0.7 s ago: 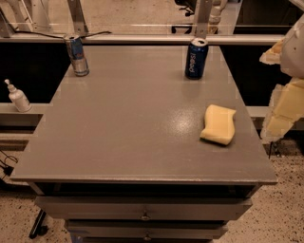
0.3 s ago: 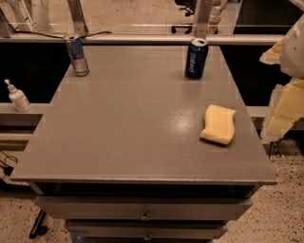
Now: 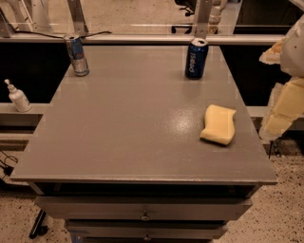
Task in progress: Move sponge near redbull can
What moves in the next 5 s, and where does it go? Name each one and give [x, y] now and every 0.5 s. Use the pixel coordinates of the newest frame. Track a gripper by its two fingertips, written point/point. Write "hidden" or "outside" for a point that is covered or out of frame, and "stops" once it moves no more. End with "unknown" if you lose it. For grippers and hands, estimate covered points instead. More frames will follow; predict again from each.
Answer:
yellow sponge: [219, 125] [219, 125] [219, 125] [219, 125] [219, 125] [218, 124] [218, 123] [216, 118] [209, 107] [195, 97] [167, 83]
robot gripper: [264, 138]/[261, 59] [252, 140]/[256, 70] [245, 144]/[254, 82] [238, 152]/[253, 94] [229, 153]/[249, 100] [221, 149]/[242, 105] [218, 141]/[233, 114] [218, 135]/[228, 115] [213, 124]/[222, 104] [198, 113]/[208, 93] [170, 99]/[179, 79]

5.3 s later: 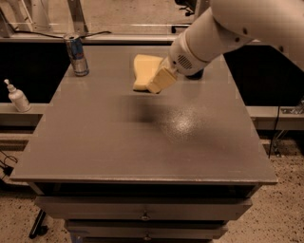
yellow sponge: [148, 74] [129, 65] [116, 61] [108, 64] [100, 66] [94, 68] [94, 69] [94, 74] stops
robot gripper: [151, 90]/[161, 69] [132, 81]/[141, 61] [119, 75]/[128, 56] [110, 77]/[119, 58] [102, 79]/[110, 61] [96, 80]/[104, 63] [96, 81]/[104, 64] [89, 85]/[107, 61] [85, 87]/[113, 52] [97, 87]/[126, 50] [114, 89]/[145, 51]

